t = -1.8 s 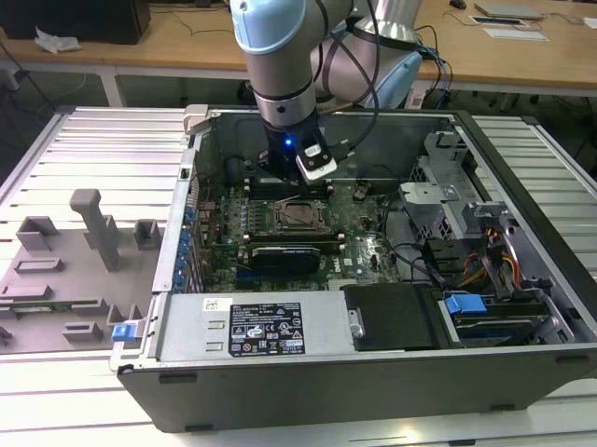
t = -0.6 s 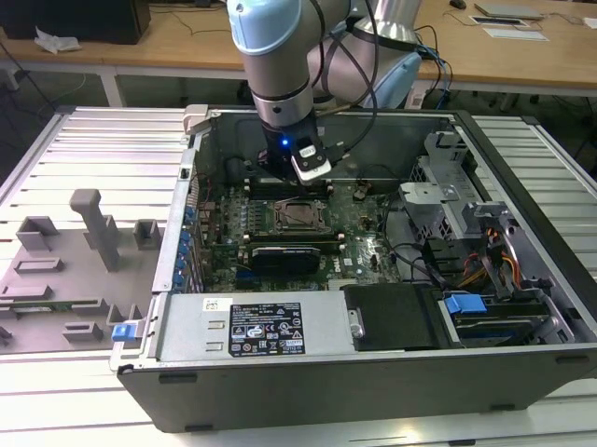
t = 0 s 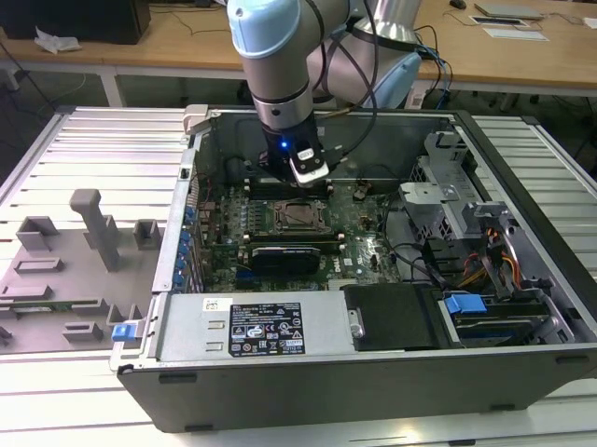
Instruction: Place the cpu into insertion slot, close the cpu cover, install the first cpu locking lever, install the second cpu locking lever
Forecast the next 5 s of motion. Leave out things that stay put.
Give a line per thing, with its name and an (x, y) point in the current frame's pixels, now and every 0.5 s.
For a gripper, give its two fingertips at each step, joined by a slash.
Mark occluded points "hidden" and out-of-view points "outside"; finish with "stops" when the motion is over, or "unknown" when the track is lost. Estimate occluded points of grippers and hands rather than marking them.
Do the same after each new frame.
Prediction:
gripper: (305, 195)/(305, 195) (305, 197)/(305, 197) (305, 198)/(305, 198) (305, 199)/(305, 199) (306, 200)/(306, 200) (306, 195)/(306, 195) (307, 191)/(307, 191) (304, 193)/(304, 193) (296, 199)/(296, 199) (292, 205)/(291, 205) (292, 205)/(292, 205)

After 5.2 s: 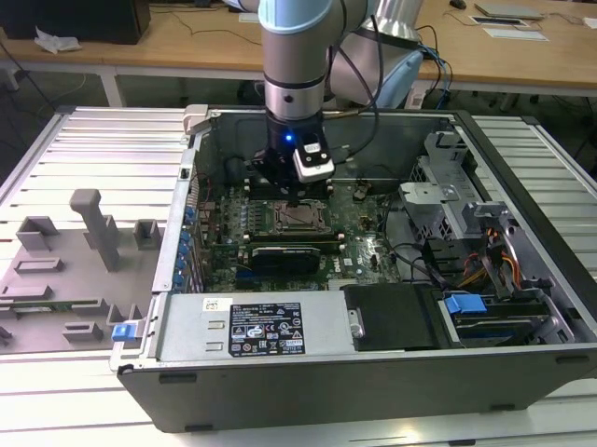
gripper: (294, 205)/(294, 205) (302, 205)/(301, 205) (302, 207)/(302, 207) (302, 216)/(302, 216) (302, 214)/(302, 214) (303, 208)/(303, 208) (304, 203)/(303, 203) stops

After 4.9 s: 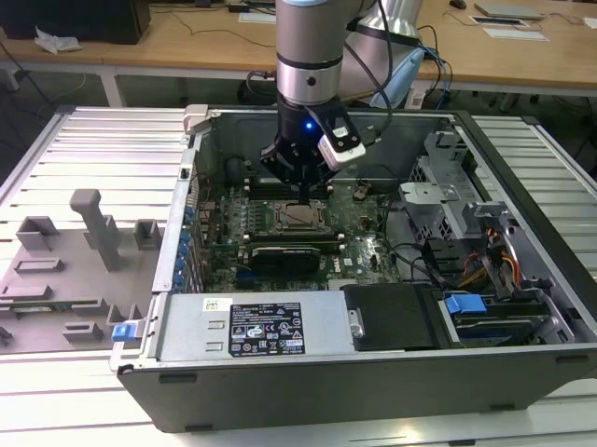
gripper: (304, 202)/(303, 202) (304, 207)/(303, 207) (303, 215)/(303, 215) (303, 217)/(302, 217) (298, 217)/(298, 217) (296, 218)/(296, 218) (292, 219)/(292, 219) (290, 222)/(289, 222) (288, 223)/(288, 223) (283, 225)/(283, 225) (281, 228)/(280, 228)

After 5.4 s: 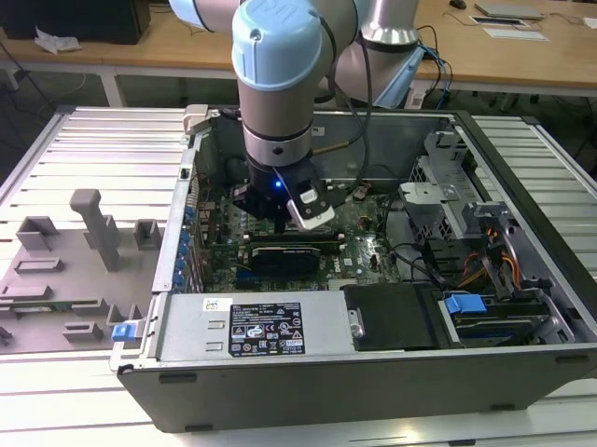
gripper: (280, 230)/(280, 230) (279, 230)/(278, 230) (276, 232)/(275, 232) (275, 231)/(275, 231) (275, 232)/(275, 232) (275, 233)/(275, 233) (275, 229)/(275, 229) (276, 223)/(276, 223) (284, 223)/(284, 223) (295, 223)/(295, 223) (298, 221)/(297, 221)

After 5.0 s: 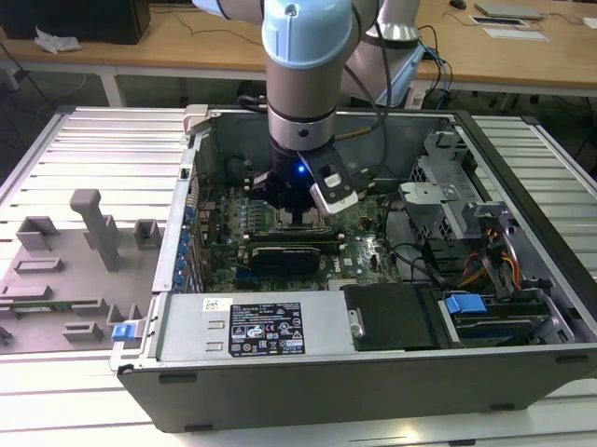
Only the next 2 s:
gripper: (298, 221)/(297, 221) (301, 217)/(300, 217) (300, 210)/(300, 210) (300, 205)/(300, 205) (300, 205)/(300, 205)

